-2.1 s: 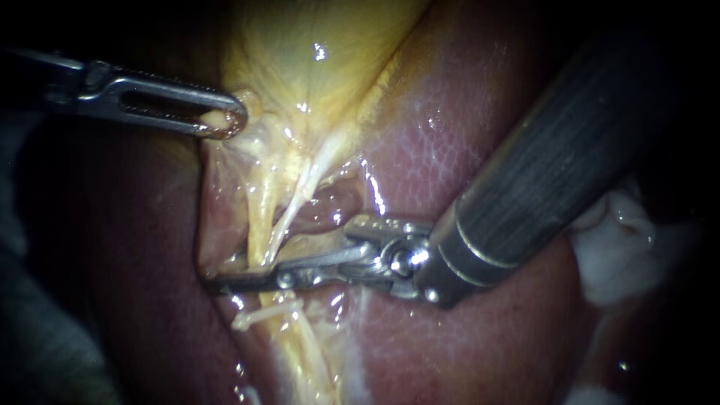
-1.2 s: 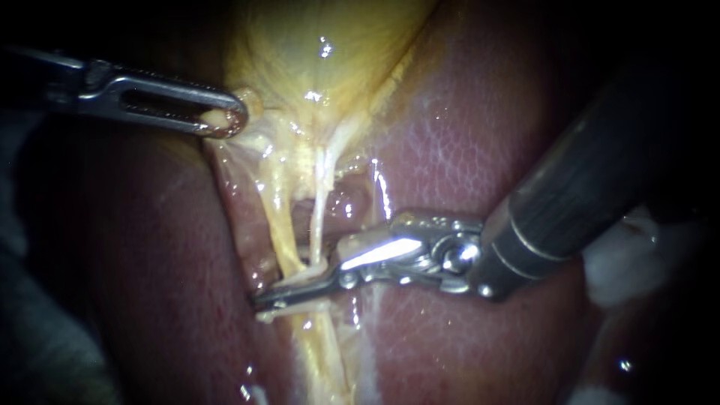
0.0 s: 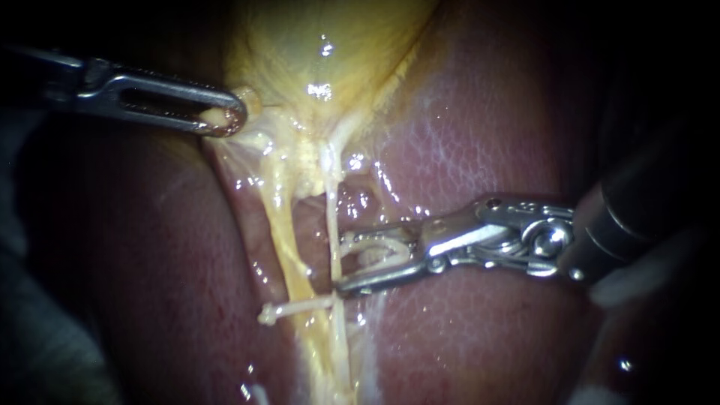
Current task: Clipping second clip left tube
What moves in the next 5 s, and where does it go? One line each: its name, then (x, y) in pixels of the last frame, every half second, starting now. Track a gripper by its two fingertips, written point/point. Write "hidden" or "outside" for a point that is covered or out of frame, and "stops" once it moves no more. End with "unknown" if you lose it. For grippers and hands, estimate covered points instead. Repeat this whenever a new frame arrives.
white plastic clip: (374, 258) (396, 253) (419, 250) (400, 261) (369, 271) (349, 272) (342, 269) (321, 272) (291, 286) (301, 284) (310, 281)
right gripper: (336, 290)/(341, 239) (361, 287)/(364, 237) (382, 283)/(383, 231) (360, 298)/(361, 240) (328, 310)/(332, 252) (310, 305)/(319, 256) (304, 298)/(315, 255) (280, 304)/(295, 259) (248, 321)/(265, 274) (260, 319)/(272, 271) (273, 316)/(278, 269)

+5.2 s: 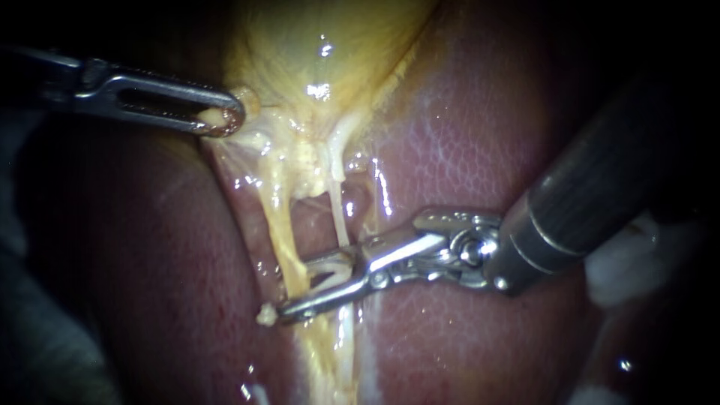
white plastic clip: (314, 280) (320, 274) (323, 269) (296, 273) (284, 277) (284, 290) (286, 302) (287, 302) (285, 307) stops
right gripper: (278, 315)/(281, 268) (279, 309)/(292, 260) (281, 303)/(297, 255) (257, 306)/(265, 261) (246, 311)/(250, 266) (250, 326)/(248, 278) (256, 340)/(247, 290) (258, 341)/(246, 288) (259, 348)/(244, 293) (260, 354)/(243, 297) (257, 350)/(242, 301)

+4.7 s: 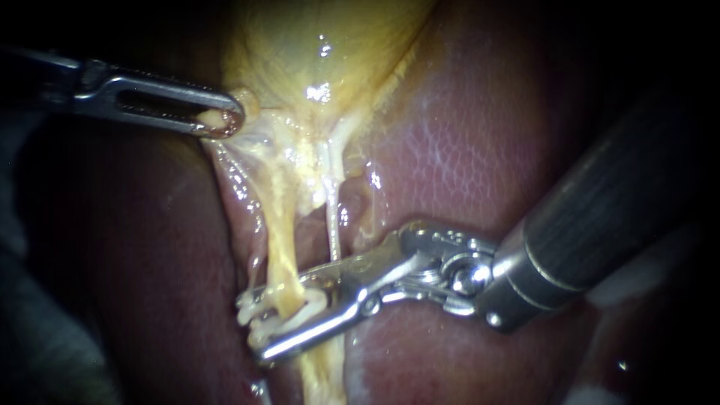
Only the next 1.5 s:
right gripper: (261, 357)/(242, 299) (255, 345)/(241, 302) (249, 333)/(241, 306) (244, 324)/(241, 308)

